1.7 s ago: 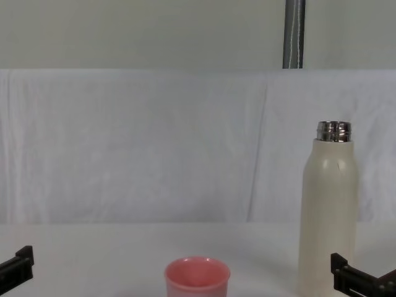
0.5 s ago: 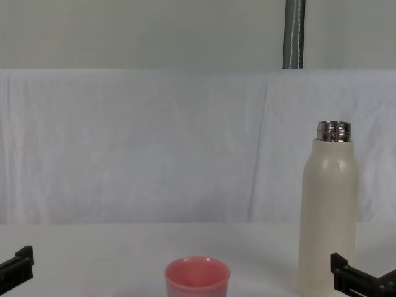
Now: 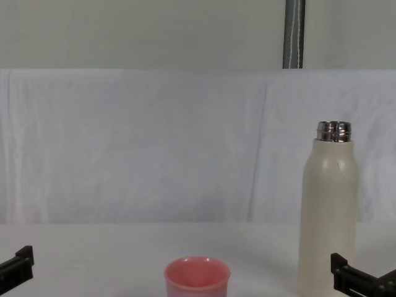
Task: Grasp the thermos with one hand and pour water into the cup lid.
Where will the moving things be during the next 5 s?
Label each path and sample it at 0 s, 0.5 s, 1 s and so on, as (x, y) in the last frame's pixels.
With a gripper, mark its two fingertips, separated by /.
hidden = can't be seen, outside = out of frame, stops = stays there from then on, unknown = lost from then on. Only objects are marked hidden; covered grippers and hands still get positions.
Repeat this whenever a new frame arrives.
robot's right gripper: (332, 254)/outside (332, 254)/outside (332, 254)/outside (332, 254)/outside (335, 240)/outside (336, 211)/(394, 202) (325, 208)/(377, 196) (311, 220)/(361, 210) (308, 221)/(357, 215) (307, 221)/(356, 216) (306, 206)/(353, 204)

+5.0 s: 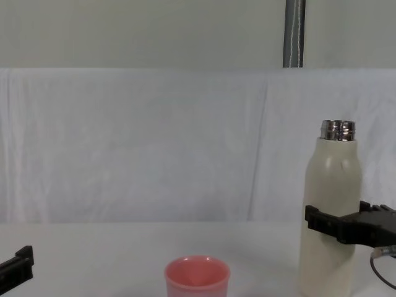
cream thermos bottle: (332, 217) (329, 217) (327, 217) (327, 216) (330, 205) (343, 162) (336, 155) (316, 171) (293, 178) (284, 187) (284, 199)
robot's right gripper: (306, 207)/(354, 205) (295, 204)/(341, 202) (295, 205)/(340, 202) (296, 204)/(340, 202) (297, 192)/(342, 188) (310, 149)/(354, 137) (312, 155)/(354, 124) (285, 187)/(321, 145) (267, 199)/(298, 151) (261, 208)/(289, 157) (275, 224)/(296, 169)

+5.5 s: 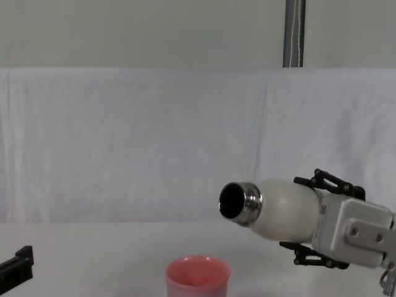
cream thermos bottle: (287, 212) (277, 214) (269, 212) (267, 214) (266, 216) (265, 217) (266, 215) (266, 213) (266, 214) (266, 215) (265, 216)
robot's right gripper: (278, 238)/(294, 182) (272, 240)/(285, 184) (263, 236)/(274, 180) (259, 238)/(269, 182) (259, 238)/(268, 182) (258, 239)/(265, 183) (258, 237)/(265, 181) (258, 235)/(266, 180) (259, 236)/(266, 180) (259, 237)/(266, 182) (258, 239)/(264, 183)

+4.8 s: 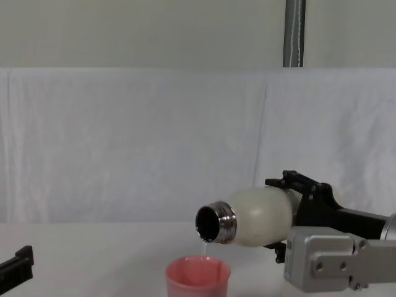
cream thermos bottle: (265, 216) (264, 217) (264, 217) (264, 218) (264, 216) (263, 216) (263, 217) (261, 219) (260, 220) (261, 216) (268, 198)
robot's right gripper: (258, 238)/(265, 183) (257, 239)/(264, 183) (256, 239)/(263, 183) (257, 239)/(263, 184) (257, 238)/(263, 183) (257, 237)/(263, 182) (256, 239)/(262, 183) (255, 240)/(260, 185) (254, 242)/(259, 186) (253, 240)/(260, 184) (253, 224)/(270, 170)

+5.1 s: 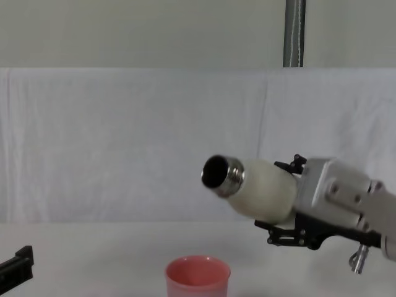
cream thermos bottle: (270, 194) (302, 188) (327, 196) (329, 205) (319, 203) (315, 206) (311, 210) (308, 212) (306, 214) stops
robot's right gripper: (254, 219)/(274, 166) (273, 197)/(310, 162) (298, 191)/(340, 183) (296, 195)/(339, 191) (288, 192)/(330, 188) (285, 195)/(326, 190) (281, 201)/(321, 195) (277, 202)/(318, 196) stops

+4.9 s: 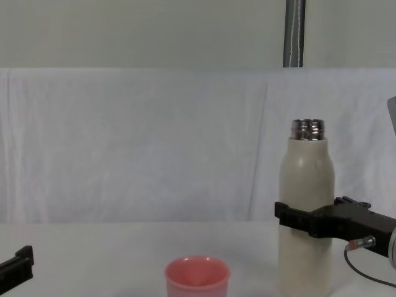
robot's right gripper: (275, 203)/(316, 197) (275, 203)/(317, 197) (275, 204)/(317, 198) (275, 204)/(317, 198) (280, 205)/(322, 199) (288, 211)/(331, 204) (302, 212)/(346, 204) (330, 204)/(378, 198) (340, 213)/(392, 207) (331, 235)/(384, 227) (311, 250)/(363, 241)

